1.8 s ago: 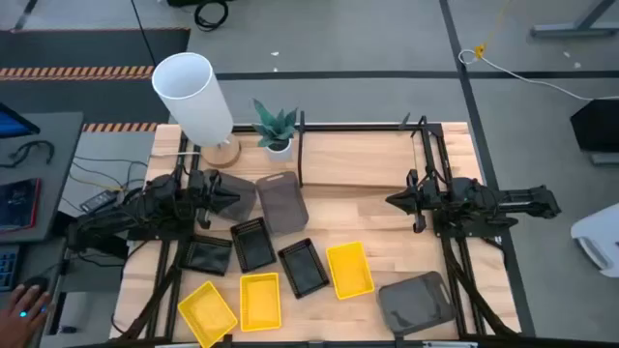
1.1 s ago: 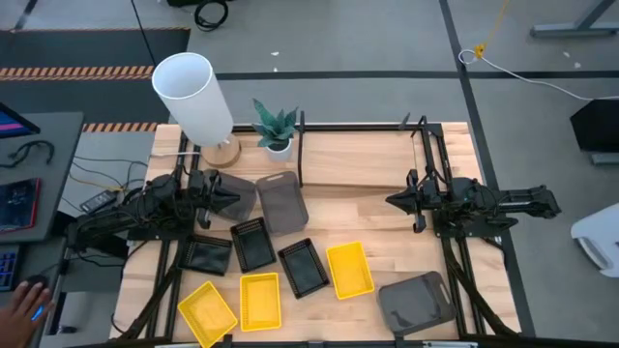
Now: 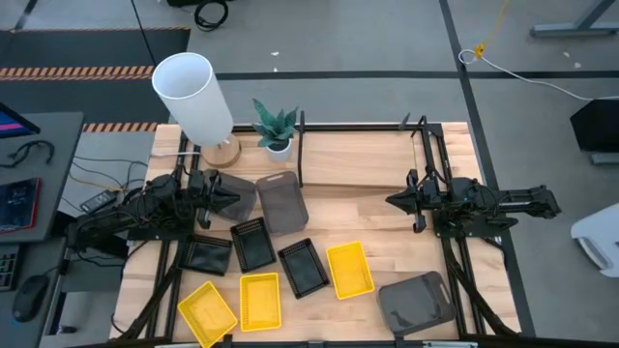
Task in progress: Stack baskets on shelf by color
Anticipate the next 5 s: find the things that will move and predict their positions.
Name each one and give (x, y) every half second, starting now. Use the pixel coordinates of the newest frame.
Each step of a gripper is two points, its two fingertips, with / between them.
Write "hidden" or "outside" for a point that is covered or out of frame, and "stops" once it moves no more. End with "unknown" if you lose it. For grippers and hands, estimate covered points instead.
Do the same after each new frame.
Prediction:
robot's left gripper: (240, 197)/(240, 198) (241, 196)/(240, 198) (241, 197)/(240, 198) (239, 191)/(239, 192) (234, 176)/(233, 176) (205, 151)/(204, 151) (232, 165)/(231, 165) (262, 163)/(262, 163) (262, 184)/(263, 184) (249, 199)/(253, 202) (245, 196)/(256, 205)

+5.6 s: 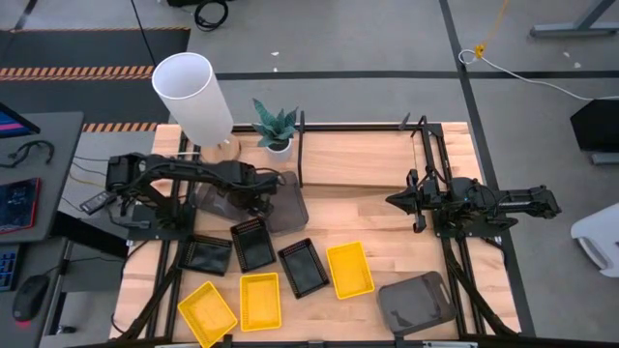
gray plastic basket: (226, 195) (226, 196) (227, 196) (239, 196) (259, 195) (268, 196) (277, 197) (280, 200) (279, 196) stops
robot's left gripper: (246, 207)/(254, 211) (249, 212)/(251, 213) (246, 214)/(246, 214) (254, 210)/(254, 210) (273, 216)/(273, 216) (281, 218)/(281, 219) (283, 224)/(283, 225) (281, 220)/(283, 226) (276, 215)/(278, 222) (277, 221)/(277, 222) (281, 216)/(282, 218)

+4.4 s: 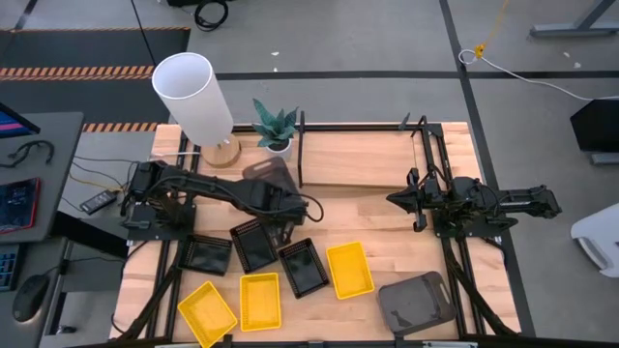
robot's left gripper: (276, 221)/(277, 222) (280, 216)/(281, 219) (291, 216)/(295, 223) (341, 238)/(344, 244) (381, 256)/(382, 263) (387, 285)/(385, 295) (386, 307)/(378, 322) (387, 294)/(380, 308) (349, 278)/(345, 289) (304, 288)/(300, 296) (256, 268)/(256, 277)

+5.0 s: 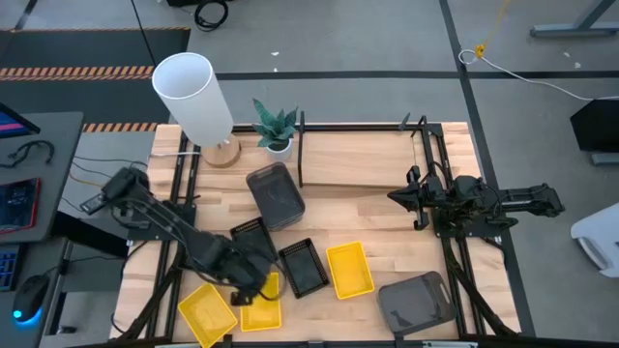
black plastic basket: (206, 254) (206, 254) (206, 254) (208, 253) (211, 250) (214, 248) (224, 246) (246, 244) (248, 245) (251, 246) (253, 246)
robot's left gripper: (256, 268)/(256, 277) (223, 252)/(227, 257) (218, 253)/(230, 262) (222, 255)/(231, 264) (227, 262)/(230, 265) (222, 272)/(222, 272) (225, 265)/(225, 266) (248, 260)/(248, 260) (263, 262)/(263, 263) (260, 260)/(260, 260) (258, 260)/(258, 260)

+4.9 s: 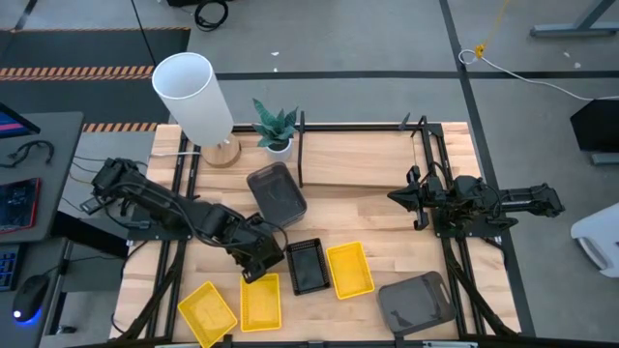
black plastic basket: (308, 267) (308, 267) (308, 267) (308, 267) (308, 267) (308, 267) (308, 267) (306, 267) (303, 267) (297, 266) (276, 255)
robot's left gripper: (258, 260)/(258, 260) (258, 263)/(259, 264) (265, 263)/(269, 272) (298, 276)/(300, 284) (314, 287)/(315, 298) (318, 282)/(318, 294) (316, 286)/(316, 297) (313, 283)/(313, 291) (310, 294)/(310, 295) (301, 275)/(301, 276) (267, 259)/(267, 260)

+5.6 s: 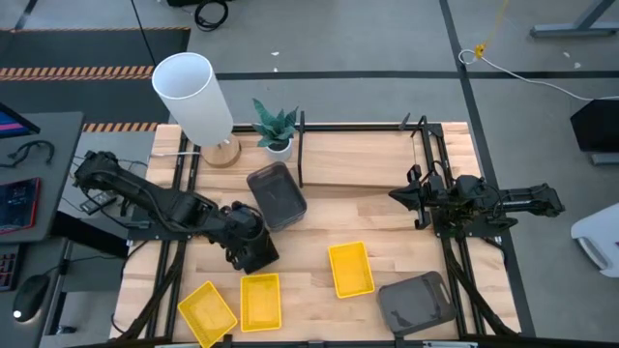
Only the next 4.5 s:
robot's left gripper: (252, 245)/(252, 246) (250, 253)/(251, 254) (246, 248)/(252, 258) (259, 261)/(262, 271) (261, 265)/(264, 273) (261, 266)/(264, 273) (257, 270)/(260, 277) (231, 309)/(233, 316) (200, 294)/(203, 301) (197, 278)/(198, 280)

